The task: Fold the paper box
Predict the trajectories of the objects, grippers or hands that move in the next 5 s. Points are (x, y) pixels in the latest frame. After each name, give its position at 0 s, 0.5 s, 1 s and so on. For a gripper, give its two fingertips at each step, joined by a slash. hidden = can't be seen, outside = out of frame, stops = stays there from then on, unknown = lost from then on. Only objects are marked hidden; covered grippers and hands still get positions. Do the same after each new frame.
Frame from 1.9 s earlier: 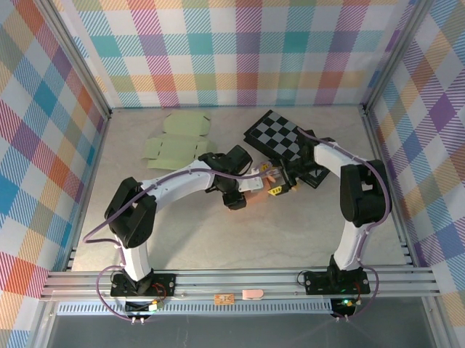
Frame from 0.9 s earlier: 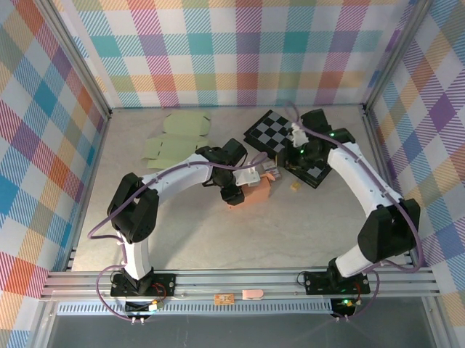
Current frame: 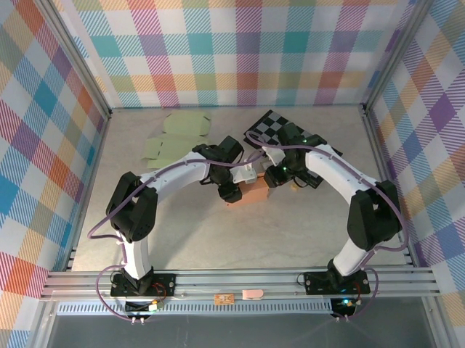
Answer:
robot's left gripper: (233, 186)/(236, 198) (232, 186)/(236, 197) (232, 186)/(237, 197) (232, 186)/(237, 197) (232, 186)/(237, 197) (232, 186)/(237, 196) (232, 184)/(238, 195) (229, 179)/(239, 190) (216, 185)/(225, 189) (217, 186)/(222, 188) (220, 186)/(221, 186)
robot's right gripper: (269, 183)/(274, 180) (269, 179)/(275, 176) (267, 175)/(271, 173) (268, 176)/(271, 175) (268, 176)/(268, 176) stops

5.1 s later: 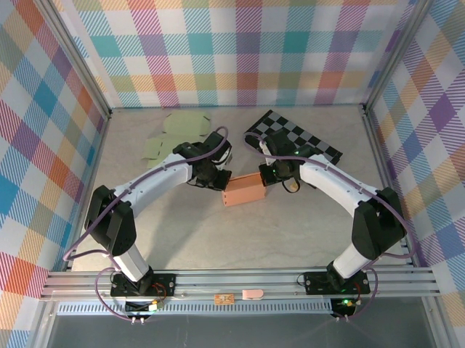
orange paper box: (243, 189) (244, 190) (245, 190) (246, 191) (249, 194) (251, 196) (250, 196) (251, 200) stops
robot's left gripper: (221, 186)/(221, 186) (223, 187)/(223, 187) (225, 188)/(225, 188) (226, 189)/(226, 189) (226, 189)/(226, 189) (226, 193)/(226, 193) (227, 192)/(227, 192) (228, 194)/(228, 194) (229, 196)/(229, 196) (230, 197)/(230, 197) (220, 196)/(232, 192)
robot's right gripper: (265, 177)/(266, 177) (266, 177)/(266, 177) (266, 176)/(267, 176) (266, 175)/(267, 175) (267, 176)/(267, 176) (267, 179)/(267, 178) (264, 178)/(269, 177) (260, 179)/(277, 182) (259, 184)/(269, 207) (260, 187)/(265, 203) (259, 189)/(263, 201)

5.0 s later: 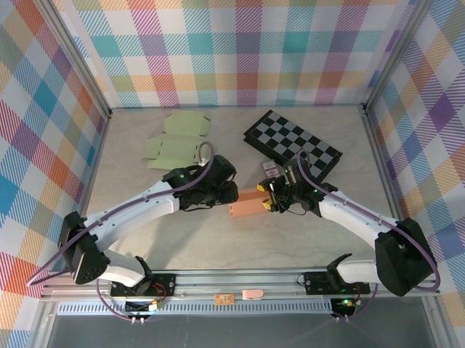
robot's left gripper: (220, 195)/(232, 194) (222, 203)/(230, 195) (228, 200)/(232, 195) (227, 200)/(230, 196) (228, 200)/(229, 198) (228, 200)/(229, 199) (228, 200)/(229, 199) (229, 200)/(229, 199) (229, 199)/(229, 199) (226, 199)/(231, 195) (204, 168)/(210, 162)
robot's right gripper: (259, 189)/(263, 201) (259, 189)/(263, 201) (259, 190)/(263, 201) (259, 191)/(263, 202) (263, 190)/(269, 203) (271, 184)/(276, 196) (269, 187)/(274, 197) (270, 189)/(275, 198) (271, 190)/(274, 197) (273, 178)/(280, 192) (252, 179)/(262, 200)

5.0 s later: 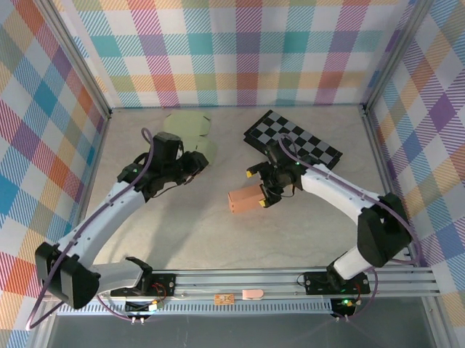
orange paper box: (251, 196) (249, 196) (240, 175) (231, 155) (231, 155) (233, 159) (236, 162) stops
green paper box blank: (180, 142) (180, 142) (180, 142) (180, 142) (180, 142) (180, 142) (180, 142) (180, 142) (181, 142) (182, 140) (173, 122)
robot's left gripper: (201, 168)/(206, 163) (196, 178)/(201, 174) (195, 180)/(200, 176) (193, 179)/(198, 175) (187, 179)/(192, 175) (184, 183)/(189, 179) (181, 184)/(188, 177) (171, 182)/(174, 172) (171, 170)/(171, 161) (172, 164)/(172, 163) (160, 139)/(160, 139)
robot's right gripper: (250, 178)/(260, 200) (247, 186)/(254, 201) (243, 180)/(248, 190) (234, 150)/(237, 159) (233, 150)/(235, 158) (235, 155)/(239, 167) (244, 154)/(250, 170) (252, 160)/(263, 171) (259, 158)/(269, 167) stops

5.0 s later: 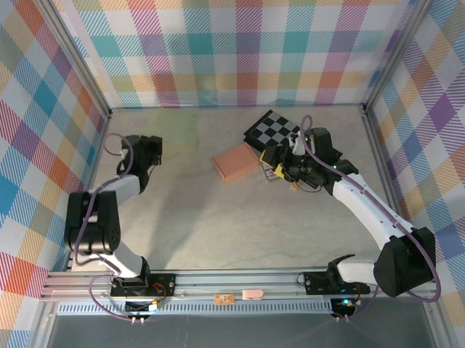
green paper box blank: (173, 122) (155, 145) (170, 169) (182, 184) (196, 194) (202, 198) (203, 199) (212, 201) (240, 190) (248, 188) (249, 188)
robot's left gripper: (160, 139)/(160, 139) (149, 137)/(149, 136) (155, 148)/(155, 148) (177, 169)/(177, 169) (191, 166)/(191, 166) (195, 168)/(195, 168) (196, 169)/(196, 169) (200, 171)/(199, 165) (194, 168)/(204, 159) (202, 188)/(216, 187) (209, 177)/(219, 177)
robot's right gripper: (261, 159)/(271, 168) (241, 145)/(253, 152) (243, 146)/(254, 154) (248, 146)/(260, 154) (239, 157)/(247, 170) (215, 158)/(221, 170) (213, 160)/(216, 169) (217, 164)/(217, 164) (251, 154)/(251, 154) (259, 154)/(259, 154) (260, 157)/(260, 157)

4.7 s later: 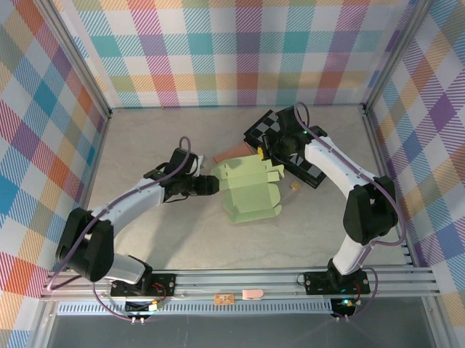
robot's left gripper: (203, 187)/(217, 187) (213, 177)/(218, 177) (217, 181)/(218, 181) (214, 192)/(214, 192) (214, 192)/(214, 192) (213, 191)/(214, 191) (205, 187)/(215, 187) (213, 165)/(221, 158) (218, 168)/(226, 158) (221, 171)/(228, 161) (224, 167)/(229, 158)
robot's right gripper: (260, 154)/(260, 155) (260, 156)/(261, 157) (258, 149)/(263, 164) (256, 144)/(263, 163) (238, 154)/(244, 168) (236, 157)/(239, 163) (238, 161)/(238, 161) (238, 161)/(239, 161) (238, 160)/(238, 161) (238, 157)/(239, 157) (239, 156)/(239, 157)

